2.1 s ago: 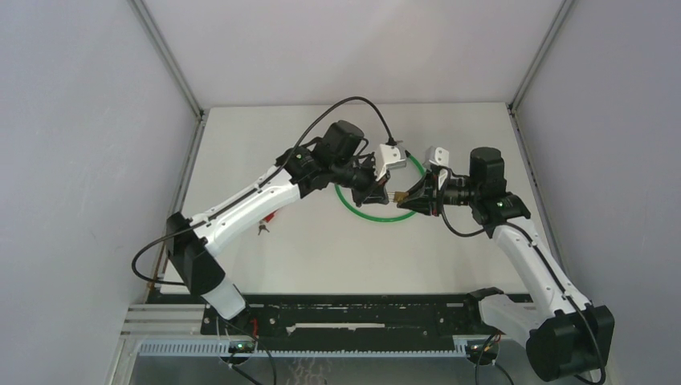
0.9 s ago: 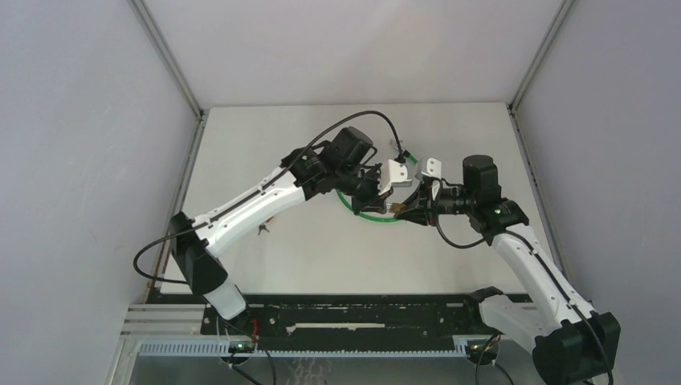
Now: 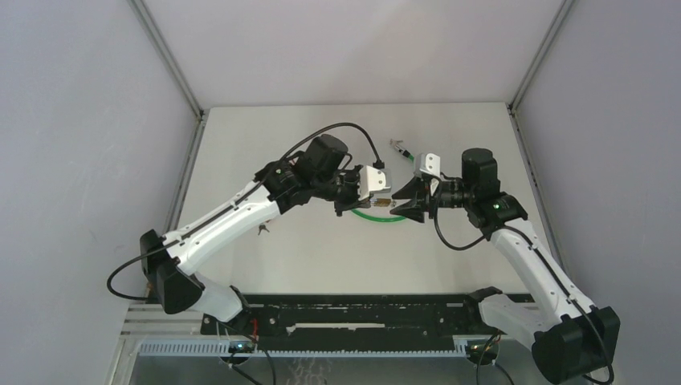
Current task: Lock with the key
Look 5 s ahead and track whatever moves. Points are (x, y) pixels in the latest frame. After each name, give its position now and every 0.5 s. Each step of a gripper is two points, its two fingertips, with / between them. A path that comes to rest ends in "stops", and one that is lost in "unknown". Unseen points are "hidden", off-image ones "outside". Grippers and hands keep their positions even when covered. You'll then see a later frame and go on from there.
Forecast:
brass padlock: (381, 202) (381, 202) (374, 195) (352, 190) (315, 186) (315, 201) stops
small silver key: (396, 203) (394, 203) (399, 196) (404, 188) (401, 189) (399, 189) (384, 200) (349, 216) (312, 226) stops
left gripper: (373, 205)/(373, 200) (373, 205)/(373, 200) (367, 199)/(367, 194) (345, 194)/(345, 189) (309, 194)/(309, 186) (311, 200)/(314, 195) (312, 200)/(317, 197) (296, 192)/(302, 188) (256, 176)/(267, 167) (251, 180)/(262, 169) (258, 198)/(268, 187)
right gripper: (390, 212)/(393, 196) (389, 205)/(389, 201) (397, 198)/(397, 194) (403, 190)/(403, 186) (400, 190)/(400, 187) (398, 191)/(398, 188) (384, 202)/(384, 198) (349, 218)/(348, 213) (313, 227)/(310, 222) (313, 223)/(309, 209) (348, 204)/(333, 195)

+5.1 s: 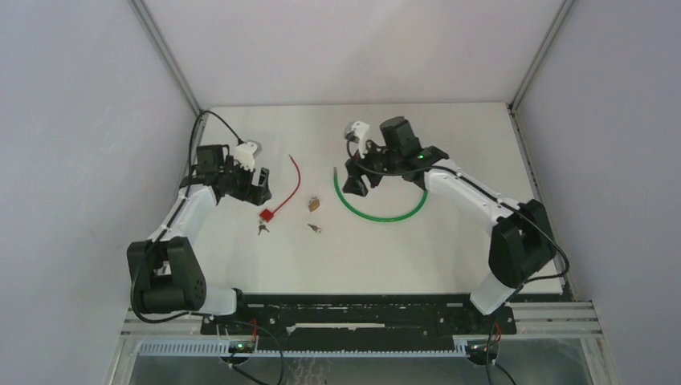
red cable lock: (283, 192) (283, 192) (283, 192) (281, 189) (291, 178) (330, 164) (367, 153) (381, 161) (387, 166) stops
dark key bunch: (263, 228) (263, 228) (263, 228) (261, 223) (256, 213) hidden hidden hidden hidden hidden hidden
left gripper: (261, 205)/(271, 195) (261, 217)/(272, 210) (263, 221)/(274, 218) (260, 217)/(269, 216) (267, 206)/(273, 204) (300, 194)/(302, 189) (332, 184)/(331, 176) (348, 189)/(347, 182) (356, 191)/(355, 184) stops
right gripper: (363, 196)/(344, 190) (407, 187)/(388, 172) (426, 189)/(406, 170) (430, 189)/(409, 170) (427, 184)/(406, 165) (419, 169)/(398, 151) (418, 156)/(397, 139) (419, 161)/(401, 147) (415, 164)/(399, 150) (420, 163)/(404, 147) (423, 162)/(408, 146)

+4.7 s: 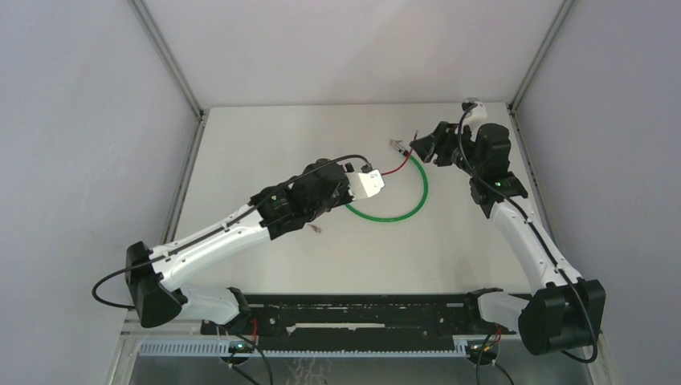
red cable lock: (389, 164) (389, 164) (391, 165) (387, 195) (370, 216) (367, 224) (364, 227) (365, 231) stops
left gripper: (358, 190)/(356, 183) (358, 190)/(356, 183) (360, 194)/(359, 187) (358, 208)/(358, 200) (348, 214)/(351, 207) (351, 216)/(355, 210) (354, 218)/(358, 213) (356, 221)/(361, 216) (357, 224)/(362, 219) stops
right gripper: (425, 162)/(410, 144) (421, 162)/(407, 148) (416, 150)/(411, 144) (398, 178)/(396, 174) (381, 212)/(378, 209) (374, 222)/(372, 218) (368, 223)/(365, 220) (368, 226)/(365, 223) (366, 227)/(363, 223) stops

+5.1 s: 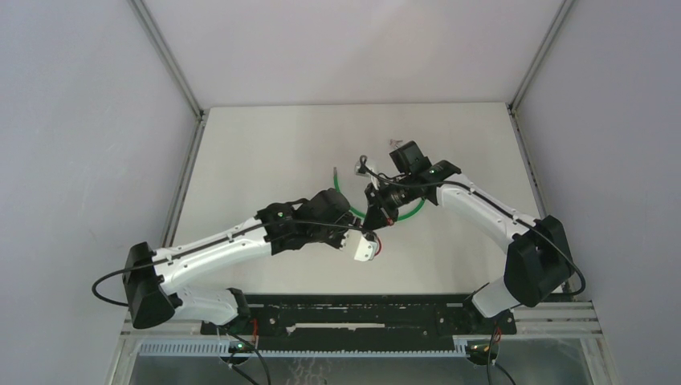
red cable lock: (367, 235) (367, 235) (366, 232) (368, 222) (367, 218) (365, 217) (368, 223) (369, 222) (369, 216) stops
left gripper: (359, 227)/(363, 221) (359, 226)/(363, 221) (359, 224)/(363, 219) (359, 215)/(364, 210) (358, 212)/(362, 206) (357, 210)/(360, 204) (355, 214)/(358, 207) (356, 213)/(359, 207) (358, 207)/(359, 200) stops
right gripper: (364, 231)/(362, 228) (364, 230)/(361, 227) (364, 226)/(361, 222) (366, 216)/(362, 213) (365, 212)/(362, 208) (364, 209)/(362, 205) (366, 211)/(363, 208) (366, 213)/(363, 209) (366, 207)/(363, 202) stops

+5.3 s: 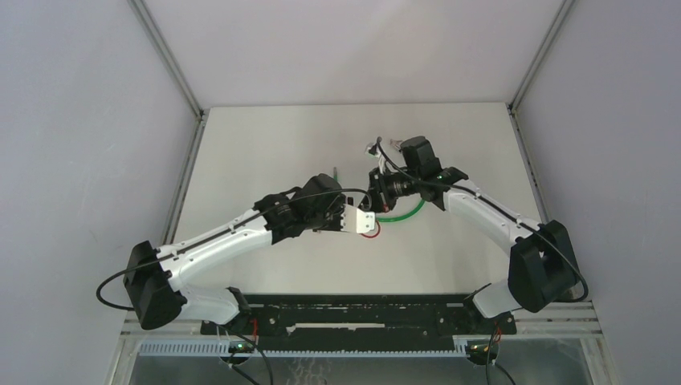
red cable lock: (365, 218) (371, 203) (372, 196) (372, 162) (373, 153) (378, 151) (380, 151) (389, 150) stops
left gripper: (354, 208)/(356, 202) (356, 205)/(358, 199) (358, 202)/(358, 195) (361, 181)/(357, 176) (364, 176)/(358, 171) (366, 175)/(361, 169) (368, 174)/(363, 169) (377, 178)/(366, 170) (379, 181)/(368, 172) stops
right gripper: (362, 210)/(359, 205) (368, 205)/(363, 198) (382, 192)/(379, 187) (383, 182)/(378, 177) (374, 176)/(371, 169) (373, 174)/(370, 167) (373, 172)/(371, 166) (382, 166)/(380, 160) stops

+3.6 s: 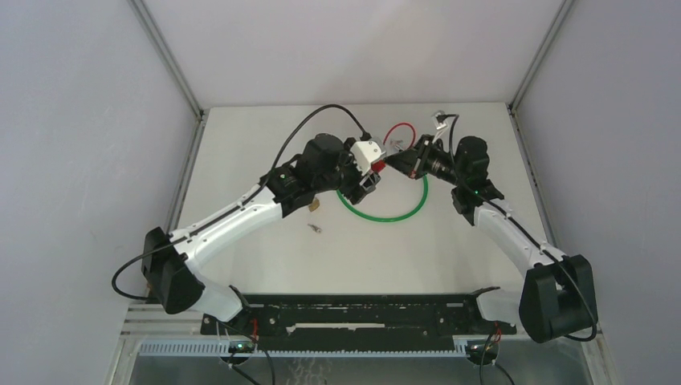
left gripper: (380, 180)/(367, 170) (379, 182)/(368, 173) (378, 184)/(368, 175) (377, 185)/(369, 177) (377, 187)/(370, 180) (376, 189)/(370, 182) (375, 191)/(371, 184) stops

